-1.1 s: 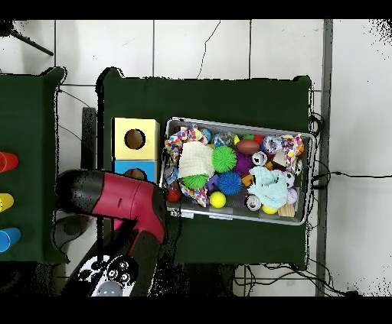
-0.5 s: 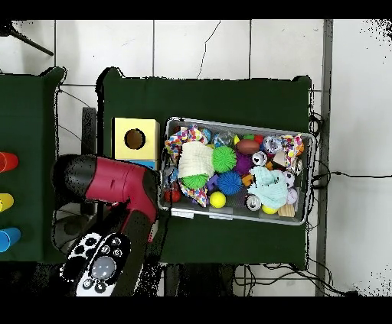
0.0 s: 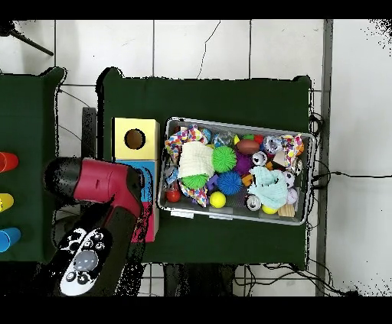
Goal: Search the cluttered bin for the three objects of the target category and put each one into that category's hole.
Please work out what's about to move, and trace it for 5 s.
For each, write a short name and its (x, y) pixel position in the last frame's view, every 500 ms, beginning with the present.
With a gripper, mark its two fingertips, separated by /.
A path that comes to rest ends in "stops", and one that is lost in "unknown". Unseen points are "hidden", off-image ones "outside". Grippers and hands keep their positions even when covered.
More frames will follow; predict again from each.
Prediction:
gripper: (124, 190)/(124, 190) (122, 190)/(122, 190) (125, 192)/(125, 192) (112, 201)/(112, 201) (116, 215)/(116, 215) (131, 218)/(131, 218) (130, 222)/(130, 222) (126, 220)/(126, 220) (133, 226)/(133, 226) (138, 227)/(138, 227) (139, 216)/(139, 216)

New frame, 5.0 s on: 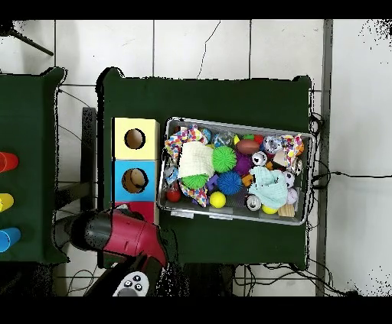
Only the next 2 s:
gripper: (137, 217)/(137, 217) (135, 225)/(135, 225) (150, 221)/(150, 221) (160, 206)/(160, 206) (182, 192)/(182, 192)

